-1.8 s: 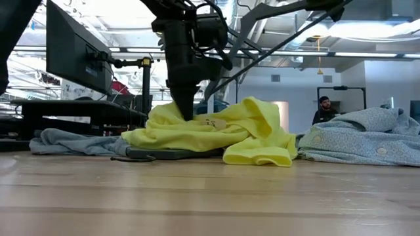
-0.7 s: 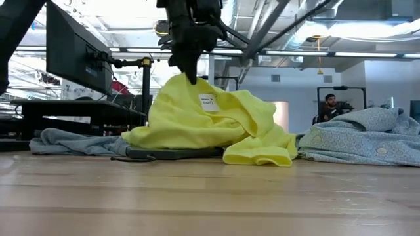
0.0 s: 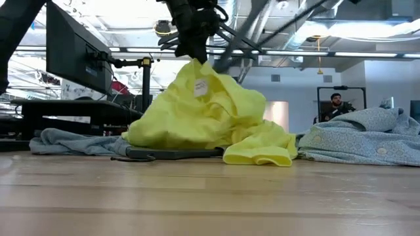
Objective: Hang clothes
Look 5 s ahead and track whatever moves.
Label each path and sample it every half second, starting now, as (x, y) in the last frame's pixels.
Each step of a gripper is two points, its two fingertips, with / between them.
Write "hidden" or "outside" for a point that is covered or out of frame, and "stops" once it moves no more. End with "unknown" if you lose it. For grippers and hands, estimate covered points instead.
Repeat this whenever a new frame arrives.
yellow t-shirt: (211, 118) (210, 118) (209, 117) (207, 113) (204, 106) (202, 98) (206, 96) (211, 96) (206, 97) (202, 99) (198, 115)
black clothes hanger: (270, 11) (257, 14) (243, 17) (232, 21) (219, 22) (210, 18) (210, 25) (211, 36) (207, 36) (208, 36) (210, 33)
robot's left gripper: (205, 65)/(205, 65) (197, 70)/(197, 70) (191, 63)/(191, 63) (198, 44)/(198, 44) (199, 18)/(199, 18) (199, 5)/(199, 5) (200, 1)/(200, 1) outside (197, 14)/(197, 13) (190, 12)/(191, 10) (184, 18)/(185, 17)
robot's right gripper: outside outside outside outside outside outside/(247, 5) (236, 21)/(237, 26) (224, 33)/(226, 38) (221, 25)/(224, 30) stops

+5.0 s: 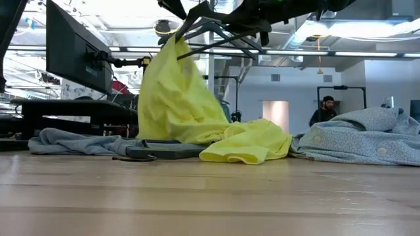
yellow t-shirt: (198, 115) (197, 118) (197, 121) (196, 121) (196, 120) (196, 120) (185, 110) (174, 103) (166, 99) (159, 96) (154, 91)
black clothes hanger: (210, 33) (210, 32) (210, 31) (208, 29) (207, 28) (206, 31) (195, 29) (187, 25) (185, 21) (183, 18) (177, 17)
robot's left gripper: (184, 18)/(185, 17) (183, 19)/(184, 18) (164, 32)/(166, 31) (150, 45)/(150, 45) (147, 52)/(146, 52) (158, 54)/(156, 53) (178, 42)/(176, 41) (181, 33)/(180, 32) (176, 32)/(175, 31) (171, 25)/(170, 25) (168, 18)/(168, 17)
robot's right gripper: (223, 22)/(225, 27) (223, 25)/(225, 29) (223, 23)/(225, 28) (222, 21)/(224, 26) (222, 21)/(224, 26) (222, 23)/(224, 28) (222, 23)/(223, 28) (221, 18)/(223, 23) (222, 20)/(225, 32) outside/(253, 6) (279, 21)/(283, 33)

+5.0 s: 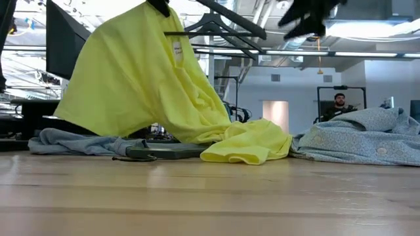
yellow t-shirt: (154, 91) (154, 85) (165, 85) (170, 85) (169, 83) (171, 78) (180, 75) (191, 78) (196, 81) (199, 83) (193, 82)
black clothes hanger: (177, 16) (180, 5) (183, 1) (184, 1) (181, 3) (174, 1) (176, 0) (178, 15) (183, 20) (188, 22) (189, 21)
robot's left gripper: (168, 17)/(167, 16) (174, 3)/(174, 3) outside (182, 1)/(182, 0) (177, 5)/(177, 5) (162, 3)/(162, 3) (159, 2)/(159, 2) (162, 29)/(162, 28) (178, 30)/(178, 30) stops
robot's right gripper: (278, 27)/(283, 39) (234, 56)/(241, 70) (189, 45)/(201, 54) (199, 66)/(212, 69) (216, 77)/(217, 77) (244, 64)/(244, 64) (260, 36)/(260, 36) (259, 14)/(259, 14) outside (222, 6)/(222, 6) outside

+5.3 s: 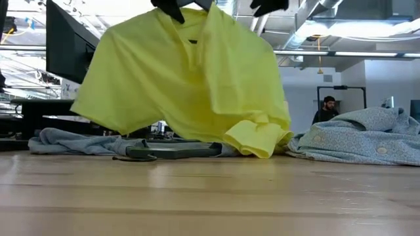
yellow t-shirt: (189, 81) (185, 81) (186, 81) (184, 81) (180, 80) (180, 75) (196, 74) (190, 71) (188, 69) (185, 67) (186, 64)
black clothes hanger: (190, 21) (188, 20) (186, 20) (185, 20) (184, 19) (183, 15) (190, 13) (191, 9) (190, 5) (188, 1) (186, 0)
robot's left gripper: (183, 22)/(183, 22) (181, 23)/(181, 23) (184, 21)/(184, 21) (184, 21)/(184, 21) (182, 22)/(182, 22) (174, 24)/(174, 24) (178, 9)/(178, 9) (179, 5)/(179, 4) outside outside outside
robot's right gripper: (251, 9)/(254, 17) (246, 23)/(248, 30) (223, 27)/(230, 35) (204, 44)/(214, 46) (211, 54)/(213, 54) outside (250, 16)/(250, 16) (256, 9)/(258, 16) outside/(273, 6) (266, 14)/(268, 21) (280, 17)/(280, 18)

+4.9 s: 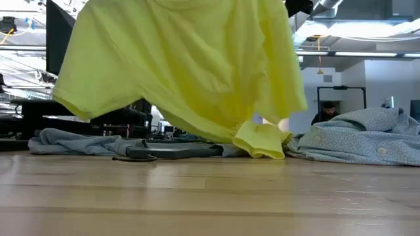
yellow t-shirt: (186, 64) (187, 68) (193, 71) (193, 71) (216, 83) (220, 86) (172, 103) (162, 116) (163, 135) (161, 140) (161, 140)
black clothes hanger: (185, 0) (188, 0) (193, 0) (193, 0) (209, 18) (207, 21) (162, 43) (156, 70) (157, 119) (154, 132) (154, 132)
robot's left gripper: outside outside outside outside (169, 14)/(170, 13) (163, 10)/(165, 7) outside outside (139, 40)/(143, 37) (120, 119)/(125, 118) (119, 136)/(125, 135)
robot's right gripper: (281, 21)/(281, 21) outside outside/(238, 4) (243, 2)/(243, 4) (241, 14)/(242, 16) (234, 10)/(234, 11) (199, 17)/(199, 20) (200, 83)/(202, 92) (228, 14)/(226, 33) (245, 10)/(243, 26) (248, 20)/(246, 36)

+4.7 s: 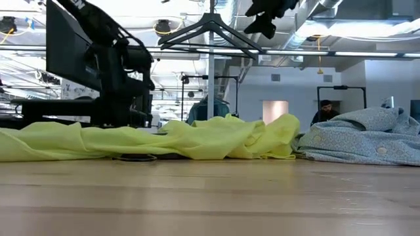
black clothes hanger: (154, 132) (154, 132) (151, 124) (164, 67) (153, 60) (151, 105) (156, 126) stops
blue patterned button shirt: (364, 138) (364, 138) (364, 138) (364, 138) (364, 138) (364, 138) (364, 138) (364, 138) (366, 137) (364, 133) (349, 120)
robot's left gripper: (119, 128)/(125, 127) (118, 143)/(123, 142) (121, 135)/(123, 135) (137, 67)/(138, 68) (138, 69)/(138, 69) (116, 96)/(116, 96) (155, 56)/(156, 53) (160, 55)/(161, 51) (161, 54)/(164, 51) (162, 54)/(164, 51) (178, 44)/(182, 40)
robot's right gripper: (247, 16)/(245, 32) (248, 20)/(246, 36) (249, 20)/(248, 36) (257, 7)/(255, 23) outside/(277, 15) (294, 27)/(299, 38) (320, 113)/(331, 117) (313, 139)/(326, 143) (328, 157)/(331, 157) (318, 119)/(318, 119) (297, 68)/(297, 68)

